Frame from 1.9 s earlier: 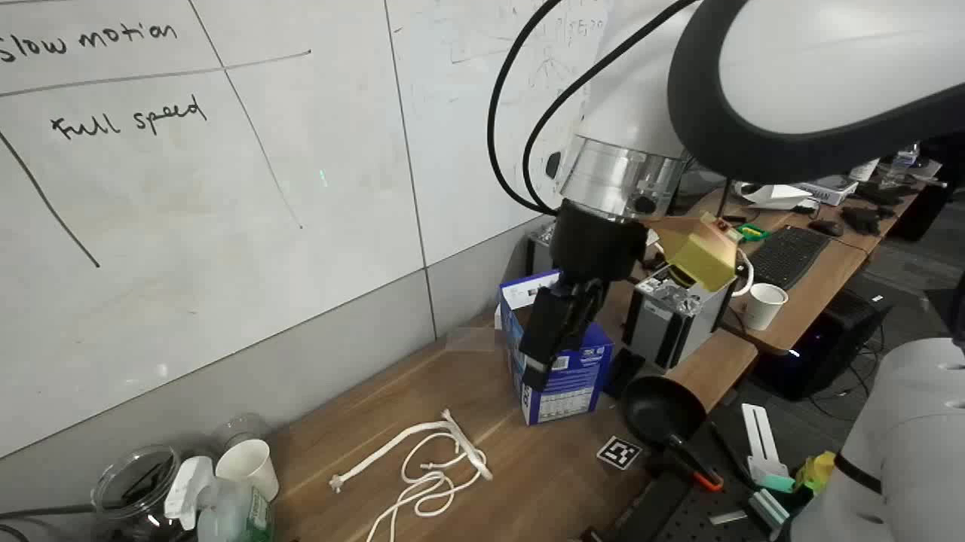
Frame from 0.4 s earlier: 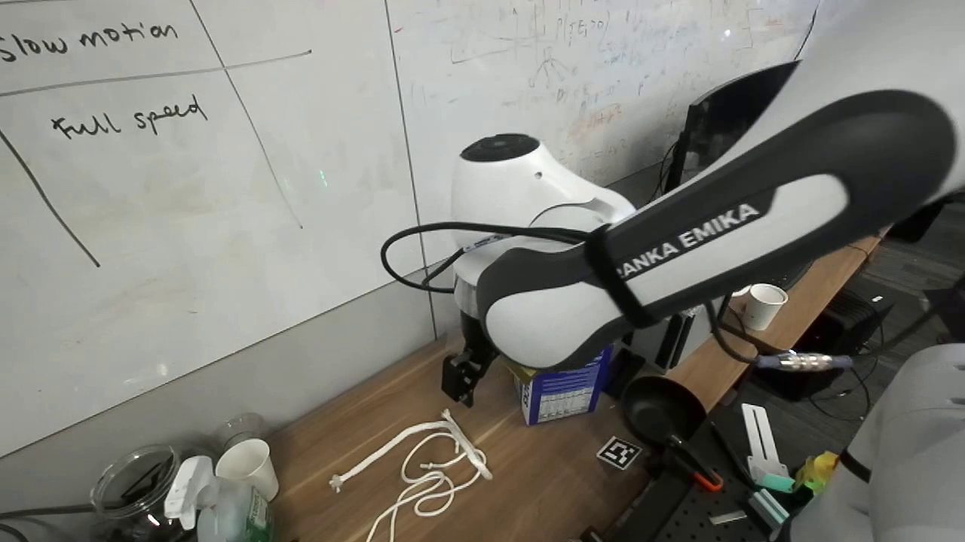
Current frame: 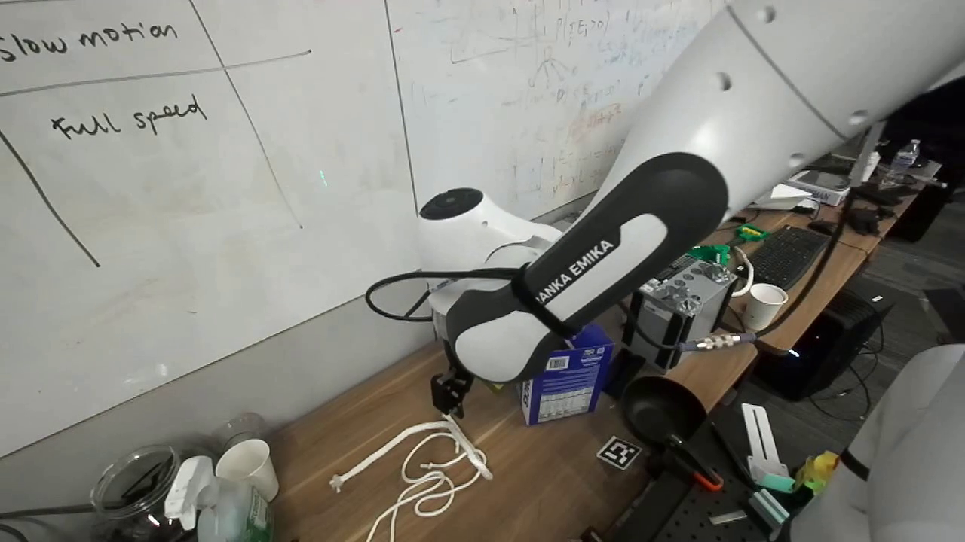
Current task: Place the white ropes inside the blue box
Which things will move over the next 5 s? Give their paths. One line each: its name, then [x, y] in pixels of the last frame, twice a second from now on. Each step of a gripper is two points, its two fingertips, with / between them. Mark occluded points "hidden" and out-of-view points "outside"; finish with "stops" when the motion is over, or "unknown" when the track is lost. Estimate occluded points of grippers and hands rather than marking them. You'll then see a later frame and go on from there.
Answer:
gripper: [494, 375]/[459, 412] [490, 396]/[458, 430] [486, 417]/[456, 450] [482, 431]/[453, 464] [486, 427]/[456, 457] [484, 436]/[454, 464] [484, 439]/[454, 467] [492, 442]/[463, 469] stops

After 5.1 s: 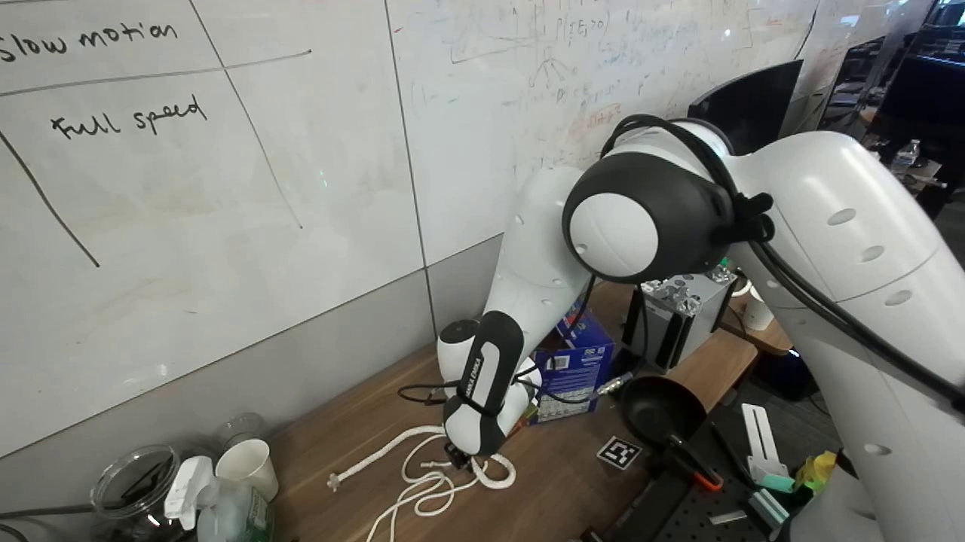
thick white rope: [433, 455] [428, 453] [424, 446] [436, 408] [488, 327] [541, 246] [565, 219] [563, 241] [562, 262] [553, 276] [545, 283]
thin white rope: [424, 488] [423, 490] [422, 487] [438, 467] [495, 425] [552, 383] [576, 368] [570, 378] [563, 388] [560, 393] [558, 396]
gripper: [490, 448]/[469, 468] [480, 457]/[476, 461] [470, 452]/[466, 455] [464, 405]/[459, 409] [483, 318]/[477, 321] [554, 205]/[545, 208] [594, 173]/[585, 176] [585, 211]/[578, 213] [581, 239]/[575, 241] [569, 251]/[563, 253] [557, 266]/[551, 268]

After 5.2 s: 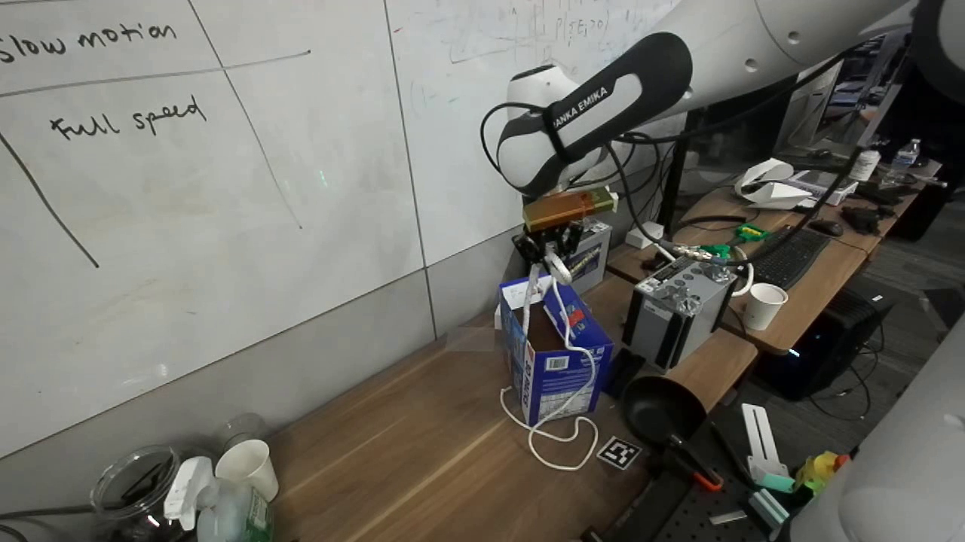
gripper: [555, 270]/[549, 272] [561, 272]/[543, 278] [575, 270]/[534, 283] [577, 297]/[532, 315] [576, 352]/[532, 374] [568, 391]/[527, 412] [562, 418]/[522, 438] [557, 443]/[517, 463] [553, 449]/[514, 465] stops

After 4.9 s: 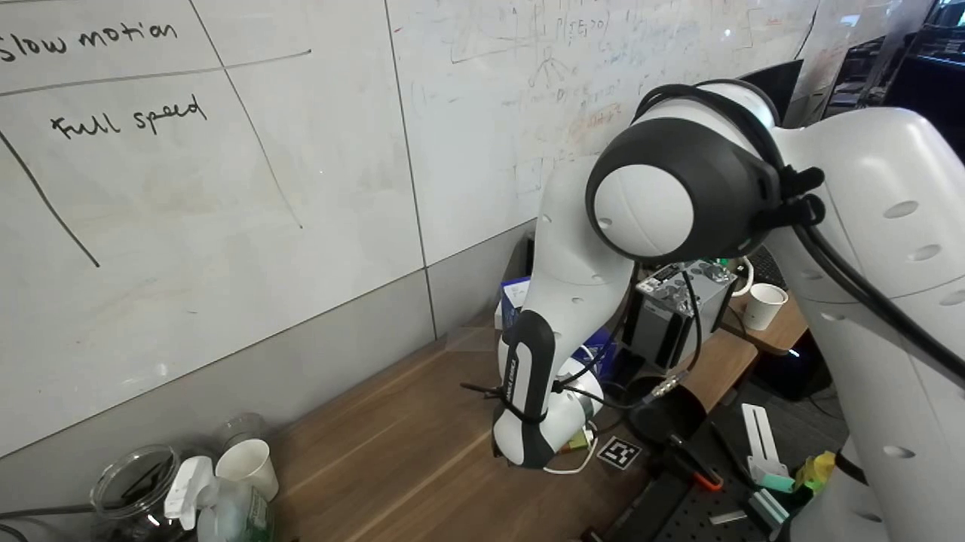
thin white rope: [555, 413] [555, 413] [555, 413] [554, 414] [553, 414] [544, 408] [521, 385] [510, 342] [522, 292] [566, 243] [589, 207]
gripper: [550, 452]/[511, 462] [550, 451]/[510, 460] [548, 451]/[508, 460] [536, 457]/[517, 460] [525, 457]/[524, 457] [510, 430]/[509, 430] [482, 371]/[480, 371] [473, 301]/[471, 301] [514, 190]/[512, 190] [575, 94]/[572, 94] [600, 42]/[597, 42]

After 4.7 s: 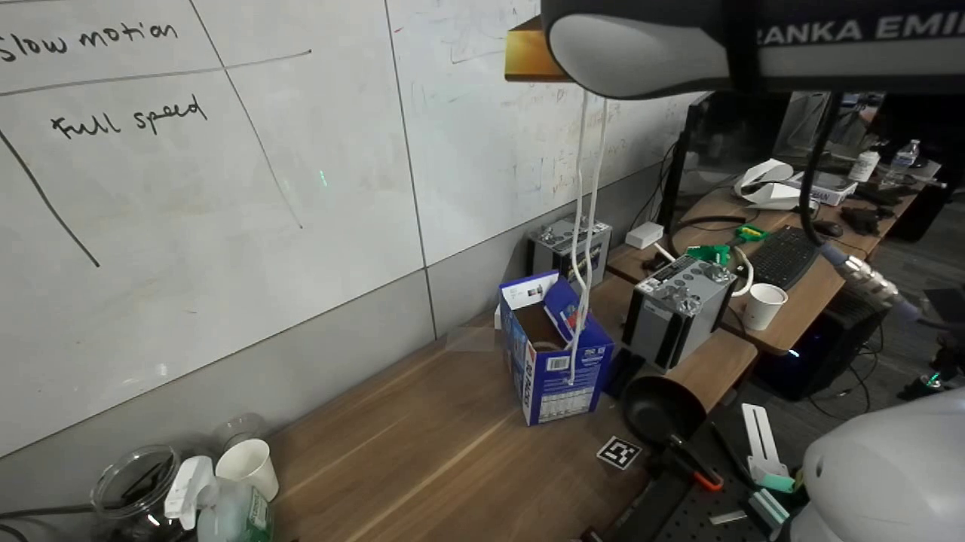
thin white rope: [582, 226] [592, 198] [585, 175] [579, 166] [578, 185] [569, 212] [557, 242] [550, 271] [555, 290] [556, 302] [555, 312]
gripper: [589, 72]/[586, 72] [603, 28]/[600, 28] outside outside [588, 25]/[586, 26] [565, 71]/[563, 71] [554, 120]/[552, 120] [549, 175]/[547, 176] [556, 216]/[554, 216] [556, 244]/[555, 244] [552, 271]/[550, 272]

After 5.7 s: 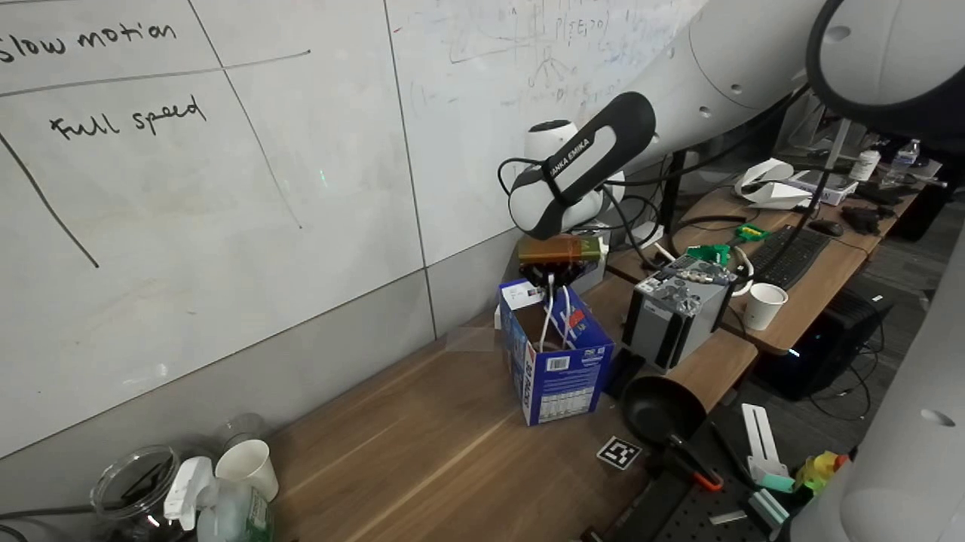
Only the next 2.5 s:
gripper: [555, 298]/[550, 298] [575, 291]/[545, 296] [607, 256]/[561, 276] [628, 254]/[585, 285] [744, 295]/[696, 332] [780, 303]/[732, 344]

